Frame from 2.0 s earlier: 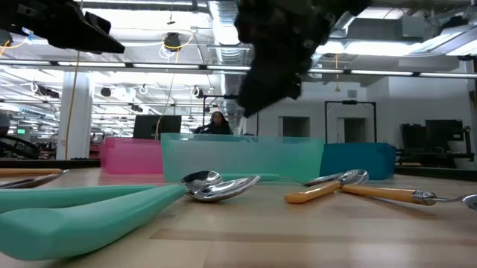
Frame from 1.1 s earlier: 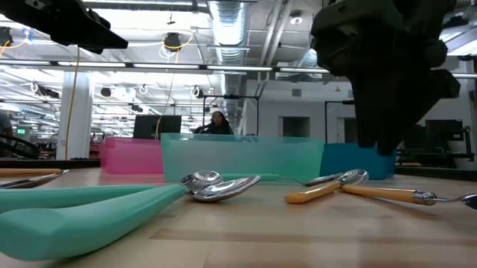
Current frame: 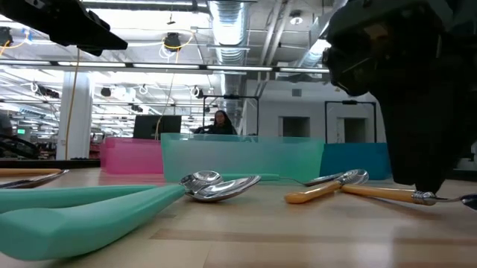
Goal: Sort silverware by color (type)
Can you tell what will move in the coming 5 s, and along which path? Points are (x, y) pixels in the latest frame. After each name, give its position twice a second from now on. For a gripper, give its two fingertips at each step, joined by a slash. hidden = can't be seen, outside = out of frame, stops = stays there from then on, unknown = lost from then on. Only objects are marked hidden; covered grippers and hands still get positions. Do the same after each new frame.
wooden-handled spoon: (417, 197) (417, 197) (422, 199) (416, 199) (399, 179) (376, 146) (312, 150) (243, 134) (209, 121) (199, 109) (209, 64)
wooden-handled spoon: (328, 188) (328, 188) (324, 187) (312, 185) (304, 183) stops
mint green plastic bin: (241, 159) (241, 159) (241, 159) (241, 159) (241, 159) (241, 159) (241, 159) (214, 154) (173, 157) stops
pink plastic bin: (148, 156) (148, 156) (148, 156) (148, 156) (148, 156) (148, 156) (148, 156) (124, 155) (107, 155) stops
robot's left gripper: (125, 45)/(125, 45) (125, 45)/(125, 45) (125, 46)/(125, 46) (125, 46)/(125, 46) (125, 46)/(125, 46) (125, 46)/(125, 46) (125, 46)/(125, 46) (125, 48)/(125, 48) (131, 50)/(131, 50) (125, 65)/(125, 65) (124, 92)/(124, 92)
robot's right gripper: (402, 181)/(425, 189) (420, 187)/(440, 191) (413, 198)/(433, 202) (428, 213)/(441, 213) (416, 203)/(421, 203) (362, 151)/(366, 152) (294, 151)/(297, 151) (230, 137)/(232, 138) (203, 120)/(205, 121) (192, 107)/(194, 109) (194, 56)/(197, 58)

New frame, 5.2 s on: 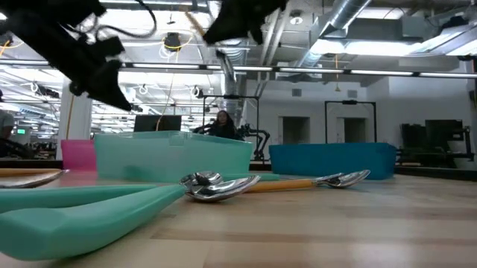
wooden-handled spoon: (212, 46) (228, 11) (229, 12) (230, 10) (233, 11) (238, 14) (241, 17) (241, 18) (241, 18) (244, 32) (250, 101)
mint green plastic bin: (173, 157) (173, 157) (173, 157) (185, 157) (192, 157) (192, 157) (192, 157) (192, 157) (199, 158) (216, 158) (220, 159)
pink plastic bin: (107, 155) (107, 155) (107, 155) (119, 155) (130, 156) stops
robot's left gripper: (130, 110)/(130, 110) (160, 116)/(160, 116) (169, 141)/(169, 141) (189, 152)/(189, 152) (206, 133)/(206, 133) (172, 73)/(172, 73) (106, 89)/(106, 89) (99, 137)/(99, 137) (116, 157)/(116, 157) (141, 142)/(141, 142) (142, 143)/(142, 143)
robot's right gripper: (204, 37)/(207, 39) (221, 8)/(223, 10) (222, 7)/(224, 9) (222, 3)/(224, 6) (223, 4)/(225, 7) (227, 9)/(229, 11) (230, 13)/(232, 15) (231, 14)/(233, 16) (231, 15)/(233, 17) (233, 25)/(235, 27) (247, 107)/(249, 107)

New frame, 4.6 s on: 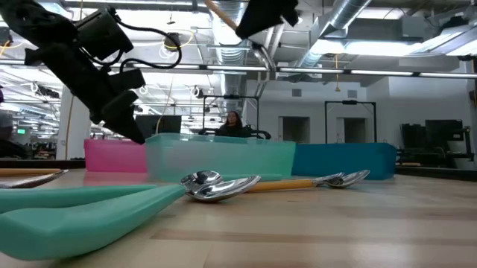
wooden-handled spoon: (244, 35) (251, 112) (245, 111) (250, 121) (250, 113) (248, 107) (246, 102) (245, 100) (245, 99) (247, 97) (241, 95)
mint green plastic bin: (220, 159) (220, 159) (220, 159) (224, 159) (226, 159) (226, 159) (226, 159) (226, 159) (226, 159) (226, 159) (230, 159)
pink plastic bin: (130, 156) (130, 156) (130, 156) (130, 156) (130, 156) (130, 156) (130, 156) (134, 156) (138, 156) (151, 156) (151, 156)
robot's left gripper: (143, 142)/(143, 142) (142, 144)/(142, 144) (142, 144)/(142, 144) (143, 144)/(143, 144) (151, 130)/(151, 130) (110, 109)/(110, 109) (90, 118)/(90, 118) (80, 128)/(80, 128) (96, 153)/(96, 153) (134, 151)/(134, 151) (151, 140)/(151, 140)
robot's right gripper: (237, 37)/(239, 39) (247, 114)/(249, 113) (242, 113)/(244, 112) (247, 124)/(250, 123) (245, 114)/(248, 113) (241, 100)/(243, 99) (242, 101)/(244, 100) (241, 101)/(244, 100) (240, 100)/(243, 99) (245, 97)/(247, 96) (237, 94)/(239, 93)

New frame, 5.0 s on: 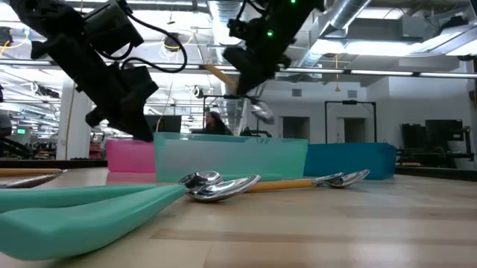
wooden-handled spoon: (241, 95) (219, 96) (219, 100) (203, 96) (177, 112) (179, 133) (182, 136) (183, 146) (183, 149) hidden hidden
robot's left gripper: (151, 140)/(151, 140) (126, 114)/(126, 114) (99, 119)/(99, 119) (99, 121)/(99, 121) stops
robot's right gripper: (237, 94)/(239, 93) (213, 96)/(215, 96) (222, 109)/(224, 109) (196, 83)/(198, 84) (174, 114)/(175, 114) (175, 133)/(176, 132) (176, 135)/(178, 134) (179, 148)/(181, 146) (176, 152)/(178, 150) (175, 153)/(179, 150) (203, 119)/(205, 118)

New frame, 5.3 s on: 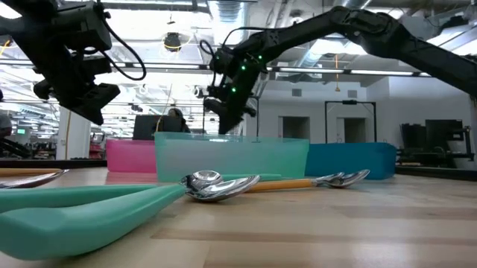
wooden-handled spoon: (304, 183) (304, 183) (304, 183) (304, 183) (326, 187) (332, 188) stops
mint green plastic bin: (232, 159) (232, 159) (232, 159) (232, 159) (247, 158) stops
mint-handled spoon: (93, 219) (93, 219) (93, 219) (93, 219) (111, 213) (117, 213) stops
mint-handled spoon: (276, 179) (276, 179) (276, 179) (276, 179) (288, 181) stops
robot's left gripper: (100, 123)/(100, 123) (99, 134)/(99, 134) (100, 135)/(100, 135) (101, 135)/(101, 135) (102, 135)/(102, 135) (111, 131)/(111, 131) (131, 131)/(131, 131) (125, 142)/(125, 142) (116, 142)/(116, 142) (112, 142)/(112, 142) (122, 138)/(122, 138)
robot's right gripper: (219, 137)/(219, 137) (213, 140)/(213, 140) (217, 145)/(222, 146) (216, 151)/(221, 152) (212, 151)/(213, 151) (203, 135)/(206, 136) (216, 100)/(220, 101) (231, 85)/(235, 87) (241, 89)/(244, 91) (267, 91)/(269, 92) (241, 68)/(237, 71)

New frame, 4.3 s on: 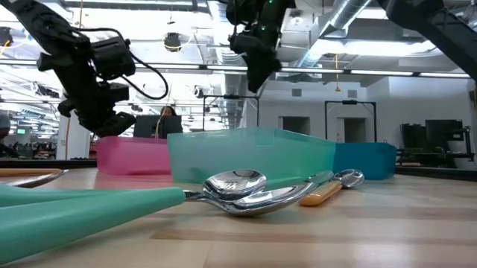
robot's left gripper: (110, 143)/(110, 143) (117, 139)/(117, 139) (128, 124)/(128, 124) (160, 103)/(160, 103) (179, 118)/(179, 118) (182, 147)/(182, 147) (187, 145)/(187, 145) (191, 140)/(191, 140) (188, 86)/(188, 86) (159, 45)/(159, 45) (157, 45)/(157, 45)
robot's right gripper: (250, 91)/(254, 93) (262, 74)/(260, 77) (261, 102)/(255, 104) (274, 120)/(268, 121) (286, 91)/(282, 92) (292, 78)/(288, 79) (290, 76)/(287, 77) (307, 85)/(300, 85) (306, 94)/(295, 95) (314, 119)/(301, 119) (263, 137)/(253, 135)

